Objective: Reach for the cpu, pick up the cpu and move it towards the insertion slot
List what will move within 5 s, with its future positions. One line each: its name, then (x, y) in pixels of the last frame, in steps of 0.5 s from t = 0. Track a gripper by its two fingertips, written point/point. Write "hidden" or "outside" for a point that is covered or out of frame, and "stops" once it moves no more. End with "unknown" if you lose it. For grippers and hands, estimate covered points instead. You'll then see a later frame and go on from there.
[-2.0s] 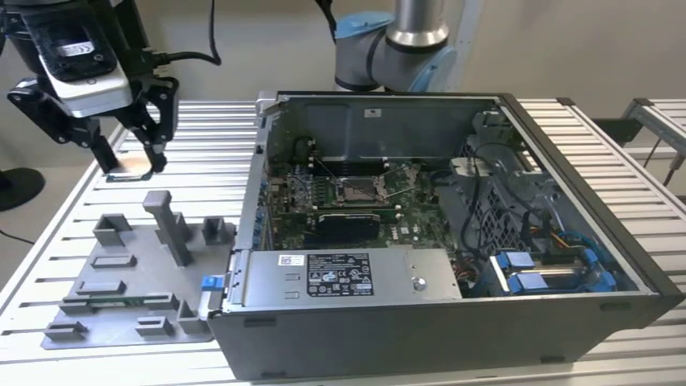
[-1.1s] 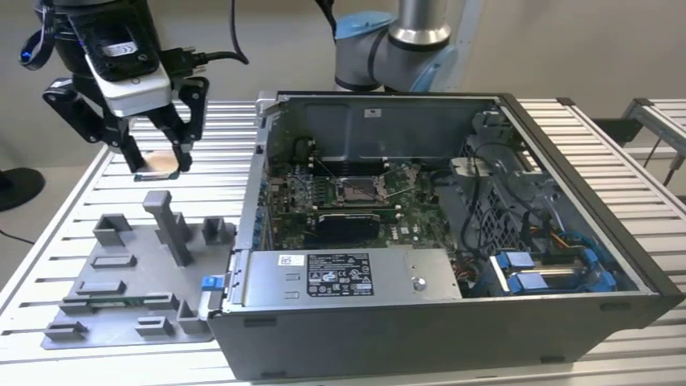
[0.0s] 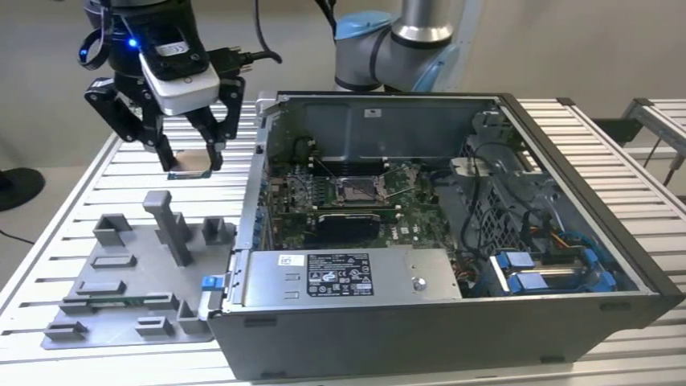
square CPU chip: (191, 164) (203, 164) (215, 164) (230, 163) (247, 163) (265, 163) (284, 163) (303, 162) (322, 161) (340, 160) (349, 156)
gripper: (199, 168)/(199, 168) (212, 168)/(212, 168) (223, 168)/(223, 168) (236, 168)/(236, 168) (253, 168)/(253, 168) (269, 168)/(269, 168) (288, 168)/(288, 168) (307, 168)/(307, 168) (325, 168)/(325, 168) (344, 168)/(344, 168) (357, 166)/(357, 166)

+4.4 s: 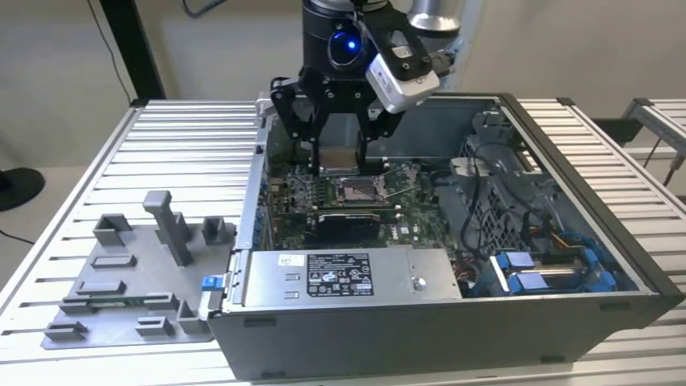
square CPU chip: (338, 161) (347, 157) (357, 153) (364, 149) (364, 143) (364, 137) (365, 132) (367, 128) (368, 124) (369, 120) (370, 116)
gripper: (340, 168)/(340, 168) (354, 166)/(354, 166) (363, 163)/(363, 163) (366, 157)/(366, 157) (366, 150)/(366, 150) (366, 144)/(366, 144) (366, 139)/(366, 139) (368, 134)/(368, 134) (370, 131)/(370, 131) (371, 127)/(371, 127) (370, 122)/(370, 122)

